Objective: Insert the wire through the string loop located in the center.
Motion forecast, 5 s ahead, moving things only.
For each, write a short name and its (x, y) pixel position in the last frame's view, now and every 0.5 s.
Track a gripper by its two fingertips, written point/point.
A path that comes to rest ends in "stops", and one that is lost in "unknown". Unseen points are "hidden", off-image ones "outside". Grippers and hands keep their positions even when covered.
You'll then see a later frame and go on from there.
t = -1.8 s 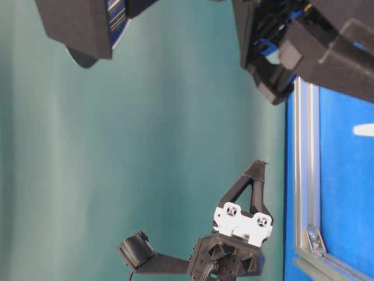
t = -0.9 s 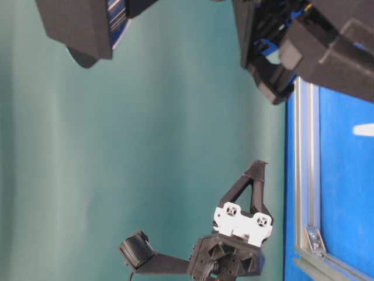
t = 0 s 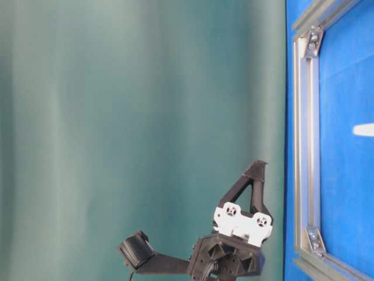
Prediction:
black USB wire: hidden hidden (368, 80) (368, 79) (368, 78) (368, 78) (368, 78) (369, 78) hidden (372, 179) (372, 182)
right gripper: outside outside (370, 26)/(363, 30) (370, 25)/(363, 29) (370, 25)/(363, 29) (370, 25)/(363, 29) (370, 25)/(363, 29) (372, 25)/(365, 29) (373, 54)/(372, 58) (373, 106)/(373, 110) (373, 119)/(373, 124)

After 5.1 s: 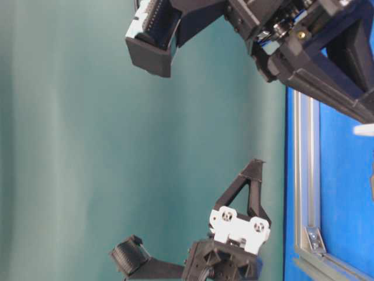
left gripper: (262, 161)/(258, 159) (308, 197)/(301, 194) (345, 224)/(334, 217) (357, 234)/(339, 220) (363, 238)/(335, 212) (373, 212)/(373, 191) (373, 212)/(373, 188) (373, 212)/(373, 188) (373, 207)/(373, 190) (373, 202)/(373, 192) (373, 197)/(373, 193)

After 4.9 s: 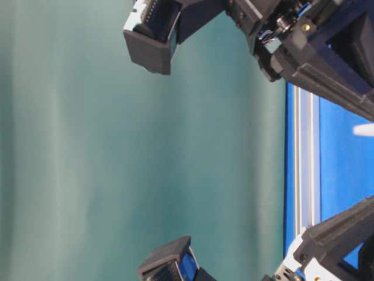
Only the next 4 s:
right gripper: (373, 118)/(373, 124) (373, 107)/(373, 122) (373, 97)/(373, 121) (373, 88)/(373, 119) (373, 88)/(373, 119) (373, 88)/(373, 119) (373, 87)/(373, 119) (356, 82)/(324, 109) (302, 74)/(273, 101)

